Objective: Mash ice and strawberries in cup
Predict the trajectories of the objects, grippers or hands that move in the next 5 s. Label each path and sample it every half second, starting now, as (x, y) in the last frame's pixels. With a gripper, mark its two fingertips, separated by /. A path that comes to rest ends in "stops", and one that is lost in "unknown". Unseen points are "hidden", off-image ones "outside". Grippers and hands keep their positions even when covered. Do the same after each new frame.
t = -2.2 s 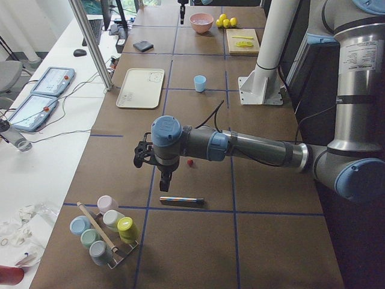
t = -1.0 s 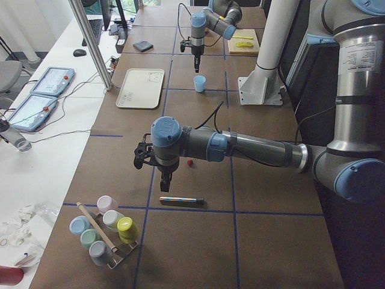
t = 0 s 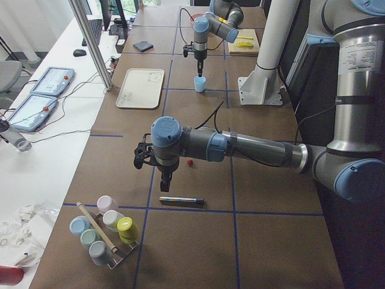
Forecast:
robot's left gripper: (167, 188)/(170, 166) (166, 188)/(170, 166) (166, 188)/(170, 166) (168, 179)/(171, 159) (174, 159)/(175, 142) (184, 156)/(184, 141) (187, 162)/(187, 147) (187, 166)/(187, 151) (188, 168)/(188, 154) stops
robot's right gripper: (200, 78)/(200, 75) (200, 79)/(201, 72) (200, 79)/(201, 71) (196, 67)/(198, 60) (189, 41)/(189, 34) (187, 19)/(186, 12) (189, 9)/(187, 3) stops

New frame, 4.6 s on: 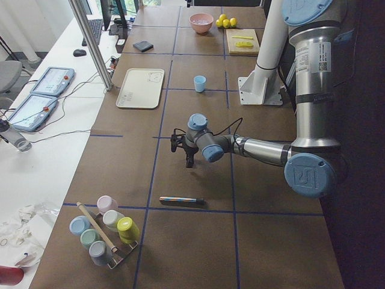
robot's left gripper: (188, 167)/(188, 155) (188, 167)/(188, 156) (188, 167)/(188, 157) (189, 168)/(188, 157) (189, 168)/(189, 157) (190, 167)/(190, 159) (190, 164)/(190, 159) (193, 148)/(193, 143) (189, 118)/(189, 113) (199, 92)/(199, 88) (204, 83)/(203, 79)
robot's right gripper: (189, 8)/(187, 2) (189, 8)/(187, 2) (189, 8)/(187, 2) (189, 8)/(187, 2) (189, 8)/(187, 2) (189, 8)/(187, 2) (189, 8)/(187, 2) (188, 5)/outside outside (194, 2)/outside (195, 4)/outside

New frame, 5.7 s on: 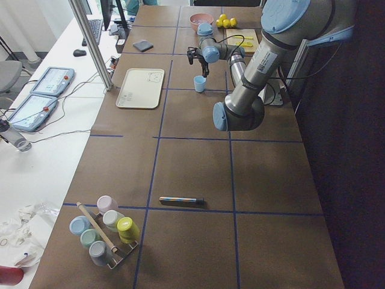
robot's left gripper: (205, 77)/(204, 74) (201, 79)/(201, 75) (201, 79)/(200, 76) (200, 81)/(198, 72) (194, 85)/(193, 75) (184, 105)/(185, 93) (181, 134)/(185, 121) (175, 160)/(178, 144) (171, 180)/(174, 163) (173, 192)/(175, 175) (172, 200)/(175, 183)

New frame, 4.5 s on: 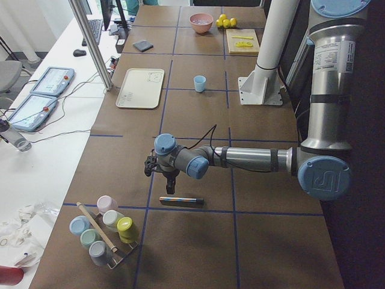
steel muddler with black tip: (182, 200) (182, 200) (182, 200) (182, 200) (182, 200) (182, 200) (182, 200) (182, 200) (182, 200) (180, 197) (178, 193)
robot's left gripper: (173, 191)/(175, 174) (173, 200)/(175, 182) (171, 203)/(173, 186) (169, 208)/(171, 191) (168, 209)/(171, 191) (168, 209)/(171, 191) (167, 208)/(170, 192) (168, 207)/(169, 195) (168, 206)/(169, 195) (168, 203)/(169, 198) (165, 196)/(166, 191)

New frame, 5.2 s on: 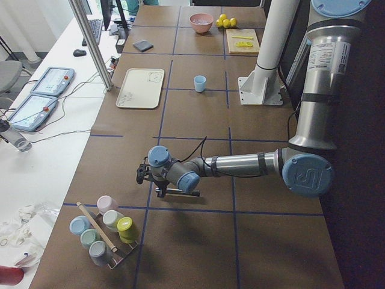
steel muddler with black tip: (177, 192) (167, 162) (154, 122) (153, 95) (162, 74) (171, 55) (178, 45) (184, 48) (190, 51) (193, 54) (193, 57)
robot's left gripper: (163, 192)/(164, 187) (153, 166)/(154, 161) (141, 125)/(143, 120) (140, 86)/(142, 81) (151, 53)/(153, 48) (166, 40)/(169, 35) (167, 38)/(170, 35) (181, 41)/(184, 38) (187, 44)/(190, 41) (188, 43)/(191, 40) (188, 48)/(191, 45)

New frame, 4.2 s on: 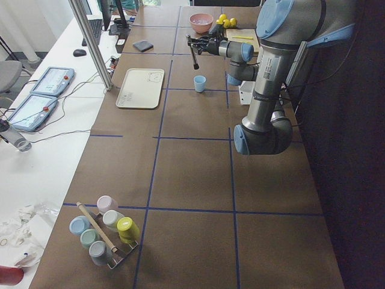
steel muddler with black tip: (192, 52) (193, 55) (193, 59) (193, 62) (195, 63) (197, 64) (197, 65) stops
robot's left gripper: (187, 44)/(190, 41) (188, 45)/(191, 42) (188, 50)/(190, 47) (189, 55)/(191, 52) (193, 57)/(196, 54) (193, 57)/(196, 54) (192, 57)/(194, 54) (191, 60)/(193, 57) (191, 62)/(193, 59) stops

